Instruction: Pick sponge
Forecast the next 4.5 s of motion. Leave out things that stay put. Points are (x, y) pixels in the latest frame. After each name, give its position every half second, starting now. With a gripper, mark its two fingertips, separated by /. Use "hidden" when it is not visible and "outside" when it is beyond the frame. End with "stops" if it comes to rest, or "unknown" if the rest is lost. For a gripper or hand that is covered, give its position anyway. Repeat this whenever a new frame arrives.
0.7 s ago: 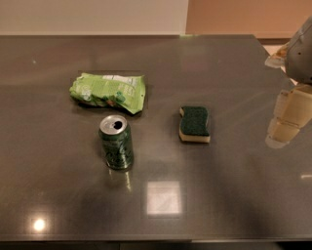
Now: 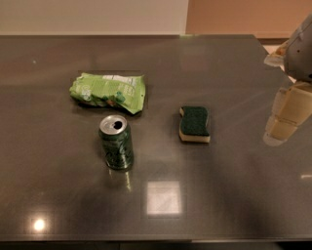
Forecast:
green and yellow sponge: (195, 124) (195, 124) (195, 124) (195, 124) (195, 124) (194, 123) (194, 123) (194, 120) (197, 114) (201, 106)
robot gripper: (272, 141)/(268, 62) (254, 138)/(257, 69) (237, 138)/(245, 77) (222, 140)/(232, 84) (207, 142)/(219, 91) (203, 140)/(214, 96) (199, 139)/(208, 102) (197, 135)/(205, 103) (201, 128)/(208, 97) (206, 120)/(211, 88)

